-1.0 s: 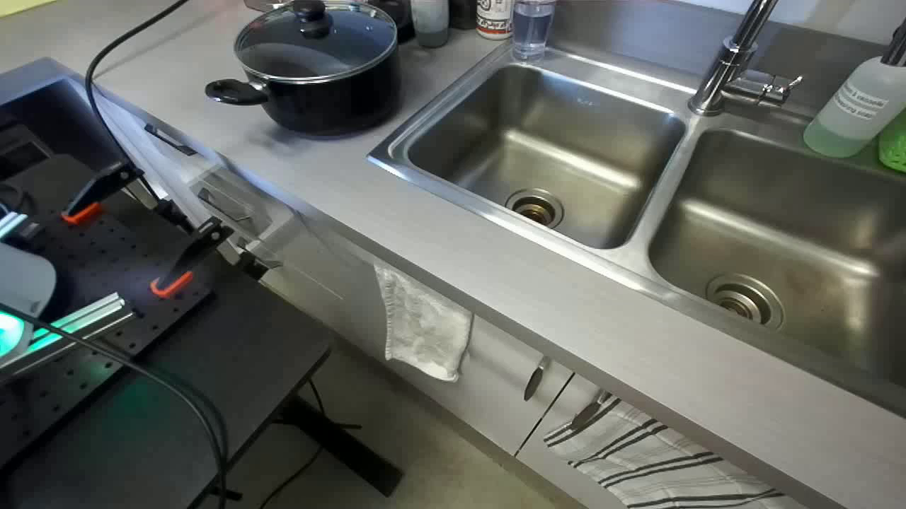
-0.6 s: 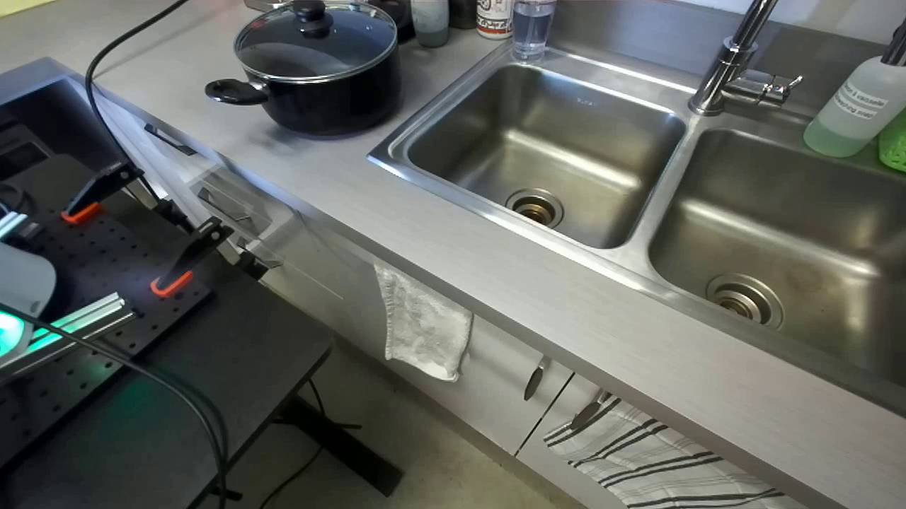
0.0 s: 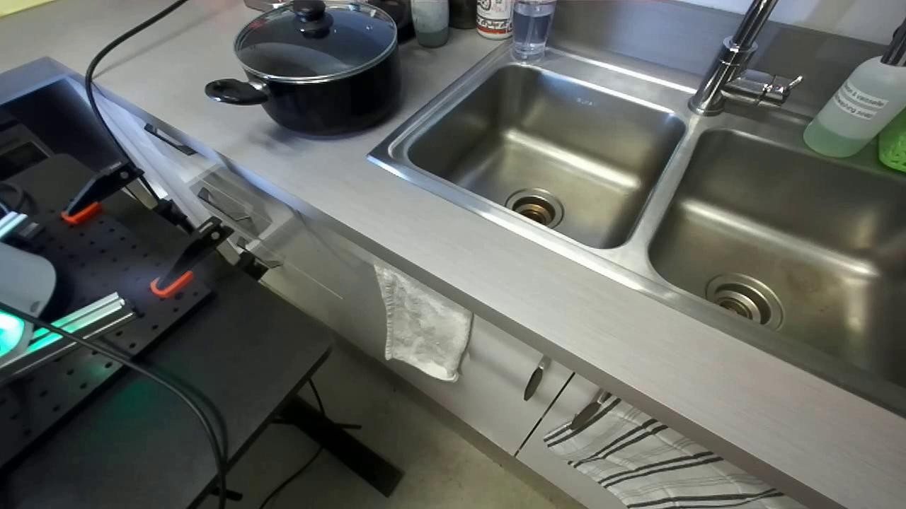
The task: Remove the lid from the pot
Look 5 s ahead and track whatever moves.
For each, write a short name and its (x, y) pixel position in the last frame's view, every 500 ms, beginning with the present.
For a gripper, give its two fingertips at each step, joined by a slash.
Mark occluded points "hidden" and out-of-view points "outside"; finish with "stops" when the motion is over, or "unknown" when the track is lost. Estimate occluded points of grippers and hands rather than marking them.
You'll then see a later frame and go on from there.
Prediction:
glass pot lid with black knob: (316, 40) (316, 40) (316, 40) (316, 40) (316, 40) (316, 40) (319, 39) (313, 28) (290, 6) (231, 2) (162, 7)
black robot gripper: outside outside outside outside outside (288, 7)/(341, 4) (298, 17)/(339, 15) (304, 20)/(335, 17) outside outside outside

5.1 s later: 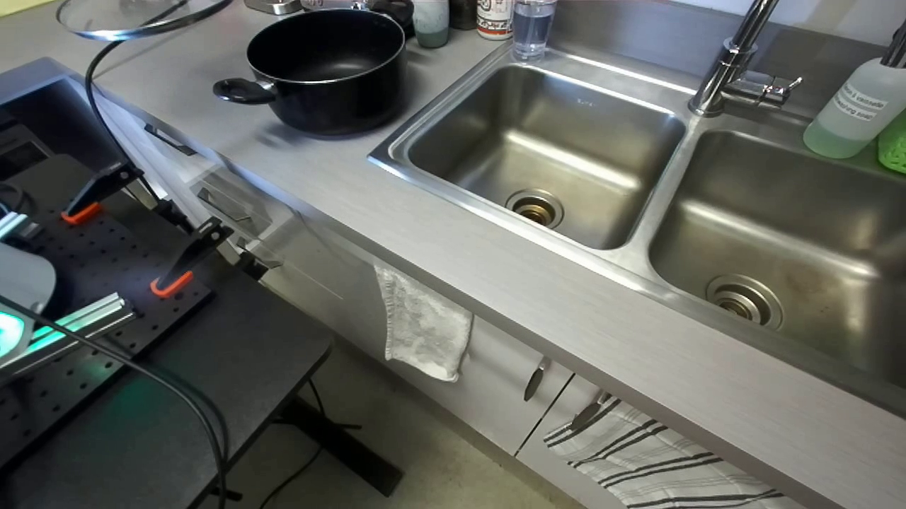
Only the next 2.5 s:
glass pot lid with black knob: (144, 9) (130, 23) (167, 68) (179, 69) (191, 70) (200, 71)
black robot gripper: outside outside (143, 51)/(173, 34) (155, 51)/(185, 35) (166, 52)/(198, 36) (174, 52)/(207, 37)

